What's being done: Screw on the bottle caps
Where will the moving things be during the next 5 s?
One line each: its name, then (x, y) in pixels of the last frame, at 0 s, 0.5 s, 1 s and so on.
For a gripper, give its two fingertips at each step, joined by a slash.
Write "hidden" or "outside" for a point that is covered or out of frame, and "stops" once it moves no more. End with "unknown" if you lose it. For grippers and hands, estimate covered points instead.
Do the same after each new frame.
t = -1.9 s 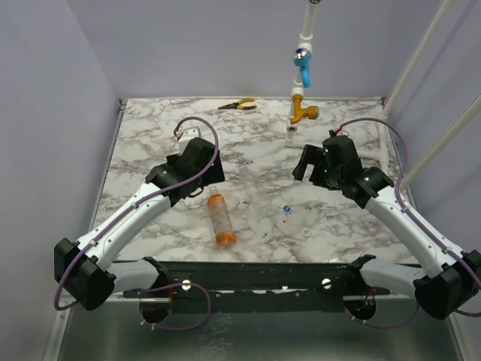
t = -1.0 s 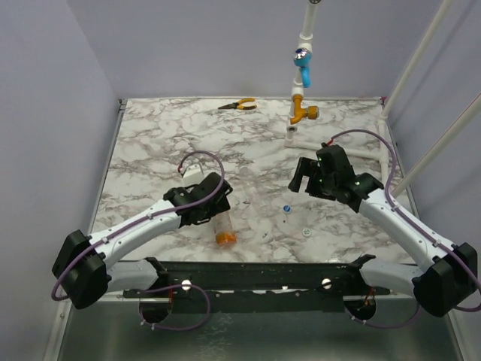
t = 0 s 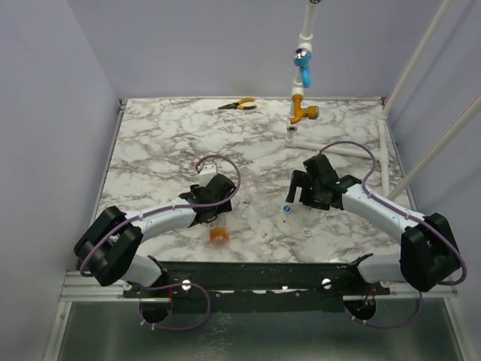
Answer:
orange-labelled plastic bottle: (219, 215) (219, 213) (219, 202) (221, 198) (223, 205) (226, 212) (228, 217) stops
white bottle cap: (307, 232) (307, 232) hidden hidden hidden hidden hidden hidden (265, 203) stops
robot's left gripper: (208, 205)/(226, 203) (213, 201)/(231, 202) (213, 188)/(230, 189) (222, 180)/(237, 189) (233, 184)/(244, 200) (239, 194)/(247, 213) (242, 203)/(247, 222) (244, 205)/(248, 225) stops
robot's right gripper: (288, 199)/(312, 204) (295, 212)/(317, 219) (299, 233)/(316, 238) (302, 232)/(314, 236) (303, 231)/(310, 233) (286, 194)/(293, 195) (268, 186)/(272, 186) (265, 197)/(267, 196) (268, 205)/(271, 204) stops

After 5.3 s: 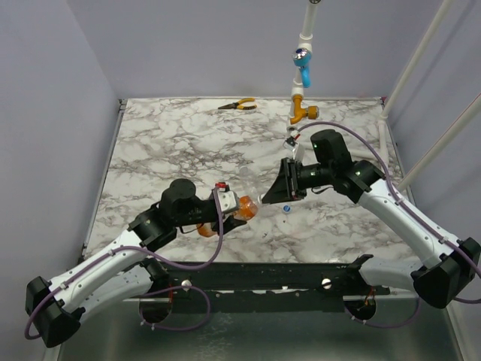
orange-labelled plastic bottle: (227, 216) (228, 214) (228, 213) (229, 210) (231, 206) (234, 201) (239, 196) (243, 194) (247, 194) (251, 195) (251, 195)
white bottle cap: (262, 199) (260, 200) (261, 199) (261, 195) (262, 188) (264, 181) (268, 176) (271, 173) (274, 173) (278, 173) (274, 171)
robot's left gripper: (243, 202)/(247, 221) (243, 201)/(247, 220) (242, 197)/(247, 214) (241, 195)/(247, 211) (239, 190)/(248, 206) (245, 185)/(255, 200) (251, 180)/(262, 194) (253, 179)/(264, 192) (262, 180)/(272, 194) (263, 180)/(274, 195) (259, 182)/(271, 196)
robot's right gripper: (264, 201)/(267, 201) (262, 203)/(267, 206) (262, 198)/(267, 203) (262, 194)/(266, 200) (259, 185)/(263, 190) (262, 179)/(268, 183) (266, 173)/(271, 177) (265, 170)/(273, 175) (265, 164)/(275, 170) (263, 157)/(279, 167) (264, 140)/(288, 149)

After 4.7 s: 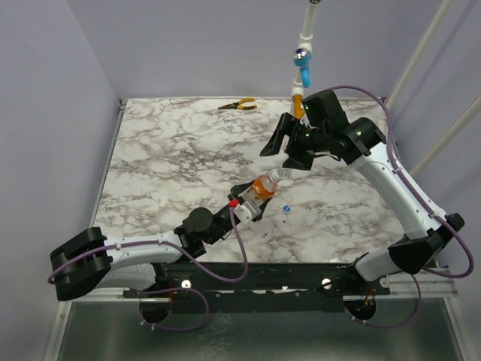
orange-labelled plastic bottle: (253, 196) (250, 194) (253, 187) (253, 185) (252, 184) (251, 184) (250, 183) (248, 181) (247, 180) stops
white bottle cap: (280, 174) (270, 168) (263, 159) (259, 156) (257, 155) (255, 154) (253, 154) (251, 154) (250, 154) hidden (247, 145)
robot's left gripper: (261, 181)/(273, 195) (257, 179)/(269, 192) (255, 171)/(268, 184) (254, 168)/(267, 180) (253, 167)/(265, 178) (251, 165)/(264, 176) (250, 164)/(263, 175) (249, 163)/(261, 174) (246, 161)/(259, 171) stops
robot's right gripper: (262, 153)/(283, 165) (267, 135)/(290, 139) (249, 146)/(272, 142) (240, 143)/(264, 138) (232, 147)/(257, 140) (227, 151)/(254, 141) (226, 152)/(253, 142) (226, 153)/(254, 144) (227, 154)/(255, 144) (239, 150)/(267, 141) (247, 128)/(277, 123)

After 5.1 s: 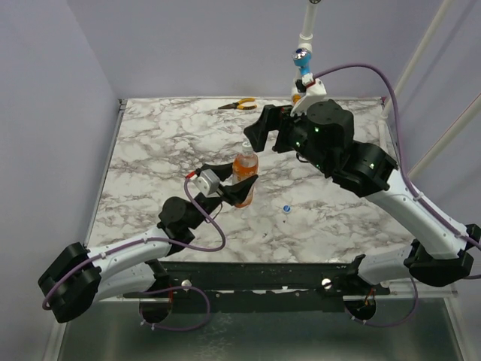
robot's right gripper: (247, 127)/(278, 124) (246, 135)/(276, 132) (250, 140)/(279, 137) (249, 141)/(279, 139) (251, 141)/(280, 139) (254, 140)/(283, 139) (254, 130)/(283, 129) (237, 145)/(262, 136) (238, 154)/(257, 146) (240, 151)/(257, 144) (241, 150)/(256, 144)

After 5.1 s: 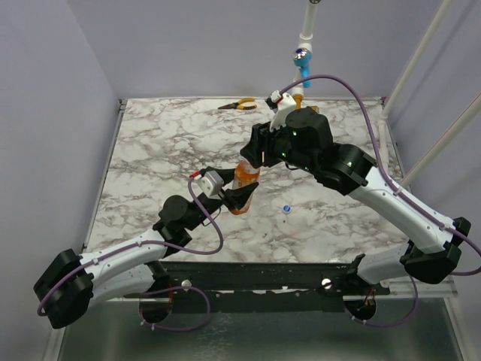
robot's left gripper: (247, 169)/(258, 182) (247, 169)/(258, 182) (247, 169)/(259, 182) (247, 169)/(259, 182) (247, 170)/(258, 183) (252, 177)/(261, 192) (249, 173)/(258, 187) (249, 172)/(259, 185) stops
robot's right gripper: (242, 150)/(256, 144) (243, 150)/(256, 144) (244, 151)/(255, 146) (247, 149)/(254, 147) (243, 150)/(250, 146) (241, 156)/(247, 151) (244, 153)/(250, 149) (246, 151)/(253, 148) (245, 148)/(252, 146) stops

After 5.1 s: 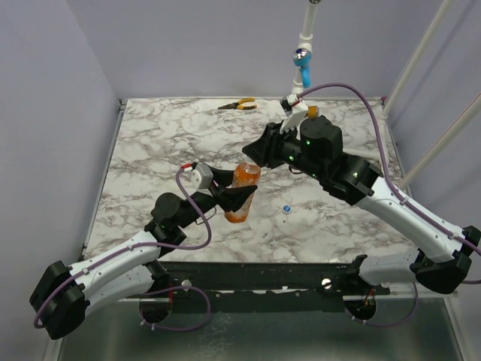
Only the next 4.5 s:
orange-labelled plastic bottle: (243, 190) (243, 189) (243, 187) (241, 185) (240, 184) (239, 182) (240, 174) (241, 166) (242, 160) (245, 168)
robot's left gripper: (246, 171)/(256, 184) (245, 170)/(255, 182) (246, 169)/(256, 181) (243, 166)/(253, 177) (245, 166)/(255, 178) (243, 164)/(254, 176) (240, 159)/(252, 169) (242, 149)/(257, 158) (240, 143)/(256, 150) (245, 149)/(260, 158)
robot's right gripper: (247, 146)/(254, 144) (245, 148)/(251, 146) (242, 145)/(248, 143) (241, 145)/(248, 143) (243, 143)/(250, 142) (241, 141)/(248, 140) (240, 135)/(247, 136) (246, 126)/(255, 128) (245, 119)/(253, 121) (240, 120)/(248, 121)

